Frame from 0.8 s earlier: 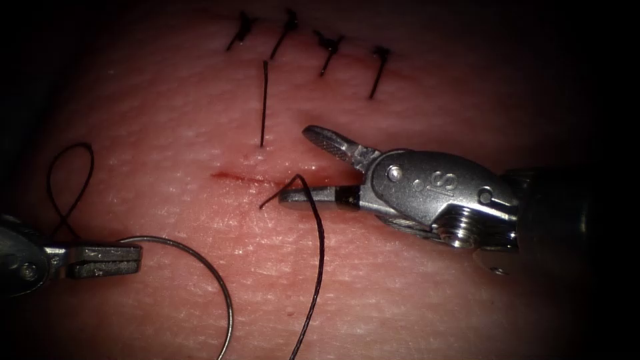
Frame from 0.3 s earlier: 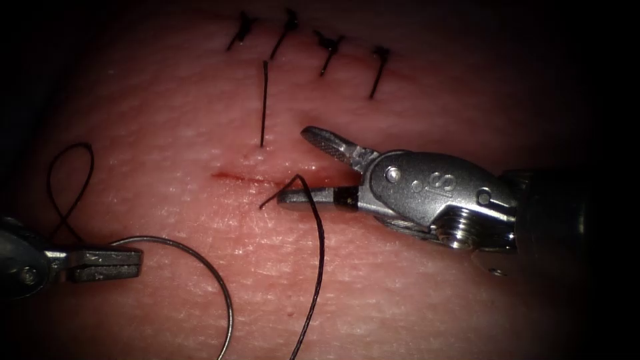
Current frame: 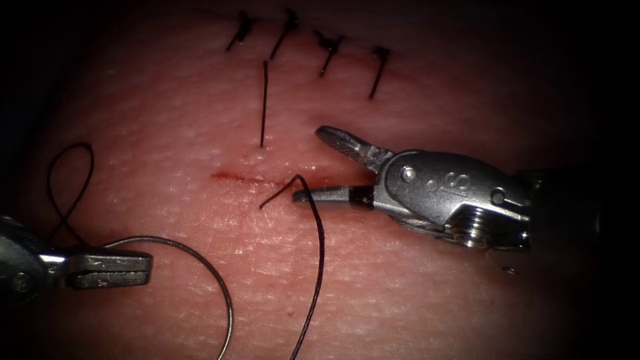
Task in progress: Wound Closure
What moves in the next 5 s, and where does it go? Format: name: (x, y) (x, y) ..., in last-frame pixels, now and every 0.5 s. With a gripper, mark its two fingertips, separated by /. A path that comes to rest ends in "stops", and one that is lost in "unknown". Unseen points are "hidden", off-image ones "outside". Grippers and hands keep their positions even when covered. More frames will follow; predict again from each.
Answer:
black suture thread: (305, 230) (305, 230) (297, 229) (288, 229) (280, 228) (251, 219) (229, 212) (238, 214) (246, 214) (250, 215) (258, 215)
left gripper: (151, 262)/(149, 277) (269, 271)/(270, 280) (293, 279)/(290, 291) (317, 287)/(311, 303) (341, 295)/(331, 314) (300, 263)/(291, 281) (269, 237)/(261, 254) (285, 237)/(277, 255) (299, 239)/(291, 257) (306, 237)/(299, 256) (315, 203)/(283, 278)
right gripper: (317, 131)/(293, 197) (323, 142)/(303, 205) (323, 142)/(304, 206) (324, 141)/(305, 206) (324, 141)/(306, 207) (320, 133)/(308, 202) (317, 127)/(310, 198) (289, 98)/(287, 171) (259, 92)/(262, 164) (243, 113)/(244, 138) (260, 121)/(259, 135)

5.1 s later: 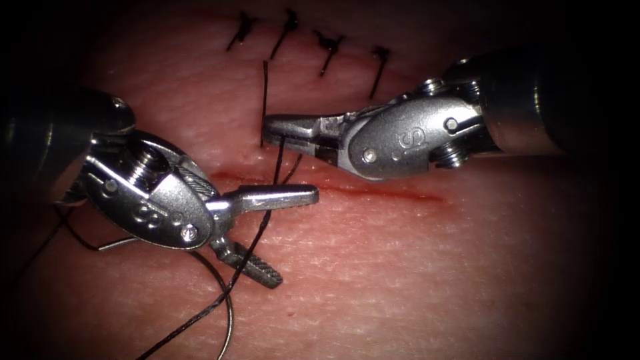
black suture thread: (260, 215) (285, 210) (280, 195) (283, 197) (282, 200) (266, 207) (234, 201) (218, 181) (211, 143) stops
left gripper: (317, 194)/(279, 283) (281, 180)/(236, 303) (262, 203)/(223, 312) (269, 231)/(235, 324) (271, 265)/(246, 332) (247, 301)/(238, 318) (182, 244)/(176, 262) (93, 189)/(90, 210) (68, 156)/(66, 174) (103, 181)/(102, 200) (120, 197)/(119, 215)
right gripper: (265, 122)/(264, 136) (315, 105)/(315, 117) (321, 76)/(321, 86) (314, 76)/(314, 86) (309, 76)/(309, 86) (312, 81)/(312, 92) (329, 112)/(329, 123) (326, 162)/(326, 222) (395, 157)/(394, 244) (421, 133)/(417, 218) (419, 125)/(415, 202)

